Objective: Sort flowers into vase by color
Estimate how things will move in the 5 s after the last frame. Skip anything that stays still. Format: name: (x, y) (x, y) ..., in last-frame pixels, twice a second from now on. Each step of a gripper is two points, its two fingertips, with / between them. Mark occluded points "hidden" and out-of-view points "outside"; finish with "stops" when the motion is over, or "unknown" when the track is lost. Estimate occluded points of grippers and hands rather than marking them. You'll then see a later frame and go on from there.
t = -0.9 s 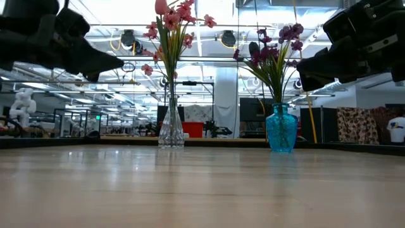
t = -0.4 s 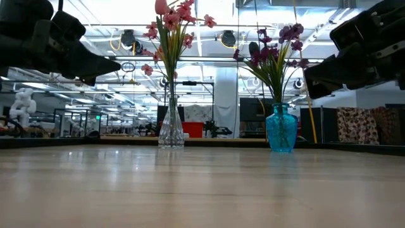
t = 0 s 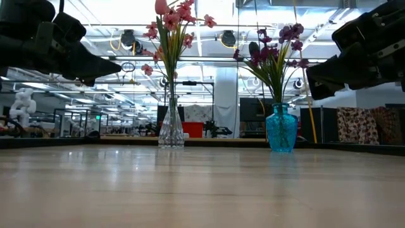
robot's left gripper: (120, 67)/(120, 67) (120, 68)/(120, 68) (115, 64)/(115, 64) (107, 62)/(107, 62) (103, 54)/(103, 54) (102, 54)/(102, 54) (101, 54)/(101, 54) (101, 52)/(101, 52) stops
robot's right gripper: (306, 73)/(305, 73) (313, 62)/(313, 62) (319, 60)/(319, 60) (327, 56)/(327, 56) (335, 48)/(335, 48) stops

